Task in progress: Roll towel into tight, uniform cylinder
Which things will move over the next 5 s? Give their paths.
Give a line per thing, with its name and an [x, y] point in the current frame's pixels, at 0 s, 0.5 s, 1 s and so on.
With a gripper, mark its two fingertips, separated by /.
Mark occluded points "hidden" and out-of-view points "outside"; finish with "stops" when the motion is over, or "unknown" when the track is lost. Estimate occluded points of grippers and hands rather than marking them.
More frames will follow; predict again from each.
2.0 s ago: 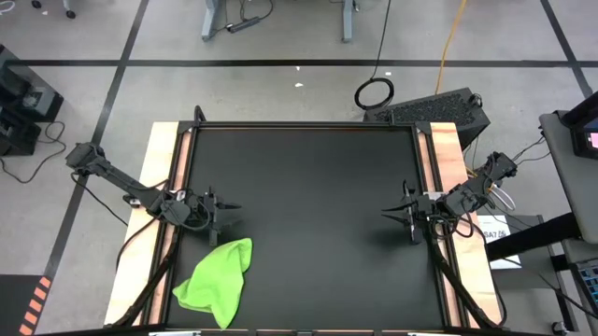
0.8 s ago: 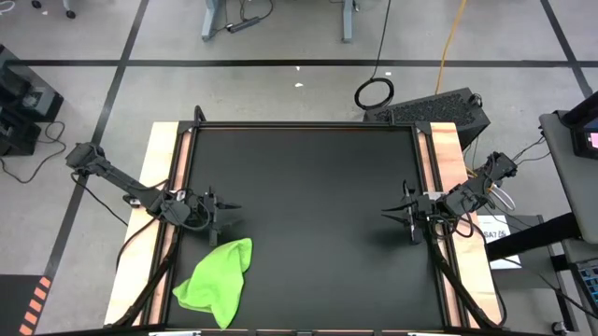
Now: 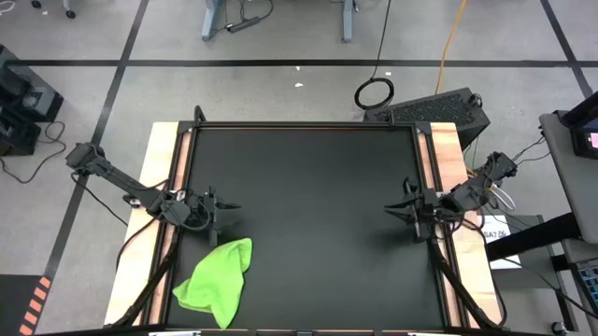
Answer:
left gripper: [242, 206]/[241, 207] [242, 206]/[241, 207] [243, 206]/[242, 214] [243, 208]/[243, 221] [244, 222]/[242, 235] [244, 240]/[240, 253] [244, 259]/[238, 271] [245, 279]/[238, 291] [233, 286]/[228, 300] [224, 289]/[222, 301] [222, 290]/[221, 292]
right gripper: [383, 206]/[383, 210] [389, 209]/[390, 214] [371, 211]/[372, 217] [349, 217]/[350, 228] [321, 232]/[322, 248] [292, 247]/[296, 263] [264, 263]/[269, 277] [252, 265]/[257, 278] [246, 264]/[250, 279] [241, 264]/[245, 276] [247, 264]/[248, 268]

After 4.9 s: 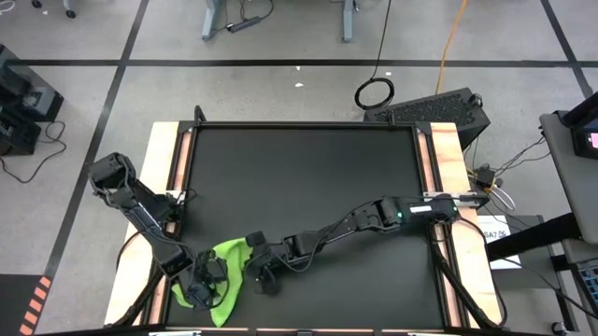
green towel: [216, 279] [236, 256] [247, 249] [257, 243] [260, 239] [260, 238] [260, 236] [262, 233] [287, 264] [304, 292] [310, 266]
left gripper: [220, 293]/[219, 296] [231, 275]/[230, 277] [238, 274]/[237, 276] [246, 273]/[245, 275] [252, 269]/[252, 272] [251, 270]/[251, 272] [245, 268]/[247, 271] [238, 262]/[240, 265] [239, 268]/[240, 270] [241, 273]/[241, 276] [256, 233]/[257, 236]
right gripper: [244, 268]/[245, 272] [261, 250]/[262, 253] [274, 247]/[275, 250] [287, 245]/[288, 247] [291, 244]/[292, 247] [291, 245]/[292, 247] [291, 243]/[292, 246] [299, 230]/[299, 233] [340, 256]/[340, 259] [365, 274]/[366, 277] [354, 233]/[355, 236]

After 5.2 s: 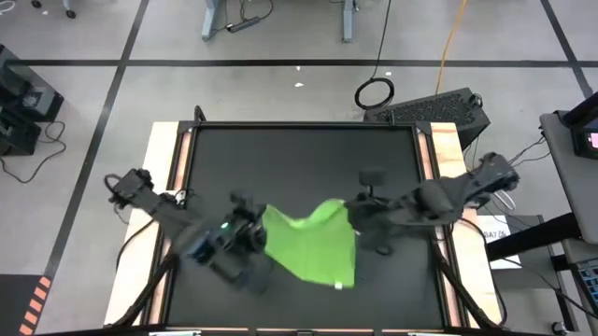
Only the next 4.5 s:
green towel: [312, 243] [313, 225] [315, 214] [318, 214] [318, 214] [318, 214] [318, 215] [320, 217] [317, 219] [313, 217]
left gripper: [265, 205]/[266, 208] [275, 188]/[277, 191] [280, 184]/[282, 190] [278, 200]/[279, 214] [279, 223]/[278, 239] [283, 220]/[281, 236] [285, 216]/[284, 225] [289, 218]/[288, 221] [285, 217]/[284, 220] [282, 217]/[281, 219]
right gripper: [344, 203]/[345, 206] [339, 182]/[340, 186] [341, 174]/[343, 182] [348, 190]/[350, 207] [334, 226]/[335, 243] [330, 230]/[330, 244] [327, 221]/[326, 231] [330, 220]/[329, 225] [335, 212]/[335, 216] [333, 203]/[333, 206]

